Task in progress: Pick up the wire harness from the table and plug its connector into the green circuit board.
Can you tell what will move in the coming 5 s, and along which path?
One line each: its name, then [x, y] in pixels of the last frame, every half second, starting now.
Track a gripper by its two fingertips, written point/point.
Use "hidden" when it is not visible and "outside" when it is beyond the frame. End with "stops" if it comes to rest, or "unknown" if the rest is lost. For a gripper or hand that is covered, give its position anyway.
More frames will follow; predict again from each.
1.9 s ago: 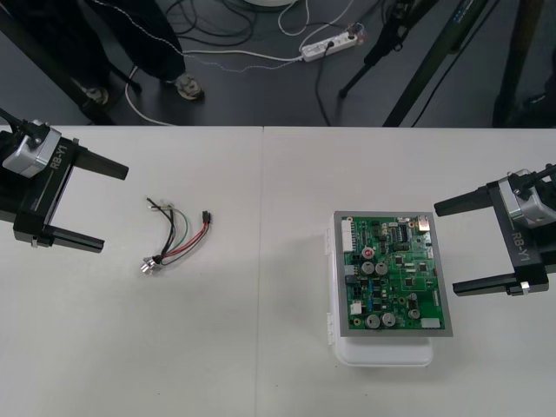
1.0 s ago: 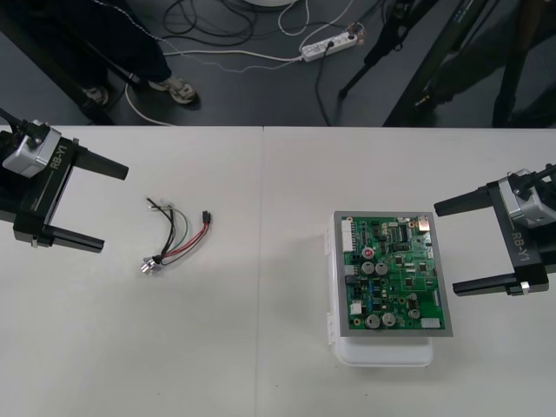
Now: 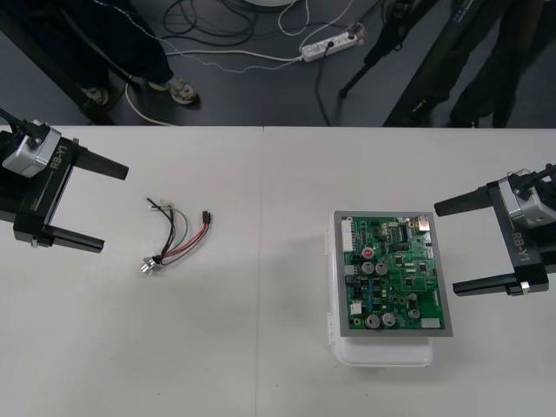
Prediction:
robot's left gripper: [98, 246]/[122, 182] [98, 246]/[122, 182] [98, 266]/[121, 203] [97, 265]/[120, 204] [97, 260]/[117, 200] [96, 242]/[106, 191] [95, 232]/[92, 183] [95, 239]/[89, 189] [113, 258]/[105, 209] [130, 275]/[119, 229] [149, 295]/[133, 252]
robot's right gripper: [452, 281]/[435, 212] [450, 284]/[433, 215] [439, 293]/[424, 225] [441, 292]/[424, 222] [441, 270]/[430, 200] [405, 259]/[399, 188] [381, 239]/[380, 166] [367, 235]/[368, 164] [335, 236]/[339, 163] [314, 238]/[315, 163] [314, 237]/[313, 165]

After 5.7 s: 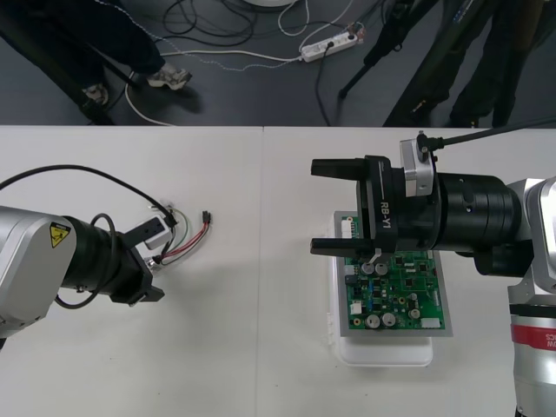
robot's left gripper: [152, 296]/[130, 258] [147, 306]/[125, 270] [150, 292]/[127, 257] [154, 283]/[129, 250] [160, 279]/[136, 245] [161, 282]/[138, 247] [161, 284]/[137, 250] [159, 286]/[136, 252] [161, 284]/[138, 250] [155, 275]/[144, 258] [154, 272]/[145, 260]

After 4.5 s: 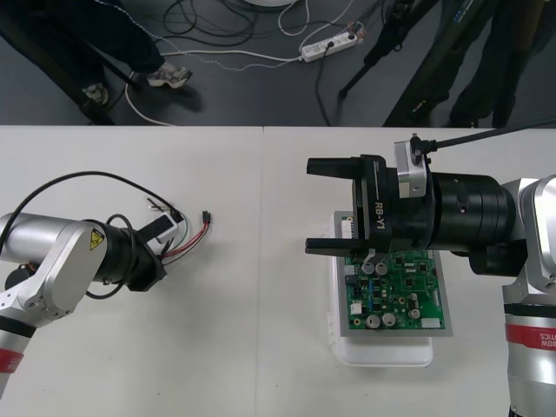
multicolored wire harness: [175, 237] [177, 237] [180, 236] [183, 226] [181, 204] [181, 184] [186, 169] [204, 166] [231, 172] [268, 223] [295, 271]
robot's left gripper: [155, 275]/[144, 258] [154, 272]/[145, 260] [158, 273]/[149, 261] [158, 261]/[150, 249] [145, 247]/[137, 234] [150, 225]/[142, 211] [154, 214]/[148, 199] [169, 217]/[167, 199] [190, 244]/[192, 223] [222, 295]/[225, 275] [235, 344]/[241, 322]
robot's right gripper: [305, 236]/[305, 166] [305, 236]/[305, 166] [305, 236]/[306, 165] [307, 235]/[307, 164] [316, 228]/[318, 158] [320, 226]/[322, 156] [320, 226]/[322, 156] [320, 225]/[323, 156] [323, 225]/[325, 156] [326, 225]/[328, 155] [329, 225]/[330, 155]

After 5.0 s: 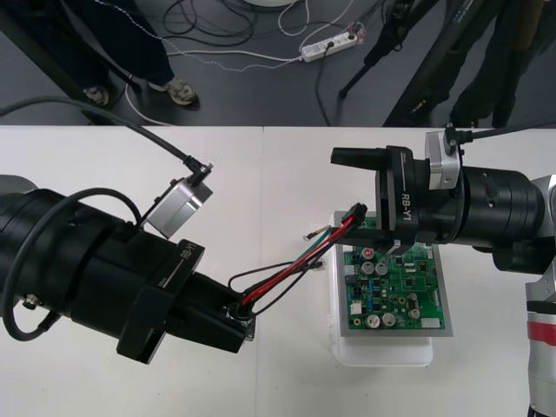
multicolored wire harness: [295, 271] [303, 286] [313, 303] [326, 322] [336, 331] stops
robot's left gripper: [235, 344]/[241, 322] [246, 368]/[252, 346] [251, 369]/[257, 349] [262, 391]/[269, 370] [270, 405]/[278, 382] stops
robot's right gripper: [329, 225]/[330, 155] [342, 224]/[341, 157] [361, 223]/[357, 156] [379, 220]/[373, 152] [408, 217]/[399, 146] [434, 212]/[421, 140] [462, 216]/[437, 141] [454, 234]/[422, 158] [447, 253]/[407, 175] [441, 284]/[391, 203] [435, 307]/[380, 220]

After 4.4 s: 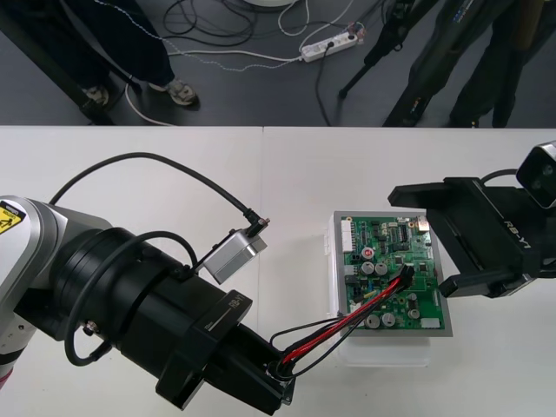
multicolored wire harness: [338, 331] [338, 331] [338, 331] [338, 331] [338, 331] [339, 333] [340, 335] [339, 332] [338, 326] [336, 314] [332, 298]
robot's left gripper: [270, 407]/[279, 384] [270, 407]/[279, 384] [270, 407]/[279, 384] [270, 407]/[279, 384] [270, 406]/[279, 384] [270, 406]/[279, 384] [270, 407]/[279, 384] outside/[283, 374] outside/[285, 367] [256, 401]/[280, 335] [237, 324]/[255, 270]
robot's right gripper: [443, 277]/[396, 198] [433, 308]/[379, 221] [437, 319]/[375, 230] [441, 335]/[374, 241] [446, 345]/[375, 251] [414, 304]/[402, 288] [414, 300]/[405, 289] [415, 299]/[407, 288] [415, 299]/[407, 288] [415, 295]/[406, 284] [417, 282]/[409, 271]

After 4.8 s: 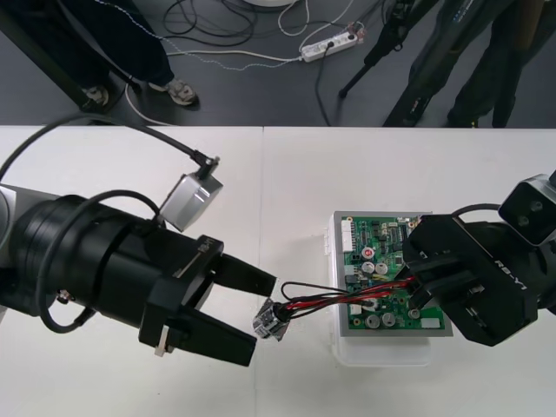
multicolored wire harness: [332, 301] [331, 293] [331, 284] [328, 273] [320, 255] [312, 236] [303, 218] [296, 219] stops
robot's left gripper: [245, 353]/[266, 294] [225, 296]/[240, 248] [212, 284]/[228, 221] [208, 291]/[229, 213] [214, 296]/[235, 212] [228, 275]/[242, 197] [232, 258]/[244, 180] [233, 253]/[244, 175] [249, 249]/[260, 170] [274, 250]/[284, 171] [293, 251]/[303, 171]
robot's right gripper: [416, 289]/[408, 278] [412, 263]/[405, 252] [396, 253]/[391, 242] [377, 263]/[372, 252] [337, 218]/[335, 208] [327, 203]/[327, 194] [324, 202]/[325, 192] [318, 204]/[319, 194] [318, 205]/[319, 196] [315, 207]/[316, 197] [314, 208]/[315, 198]

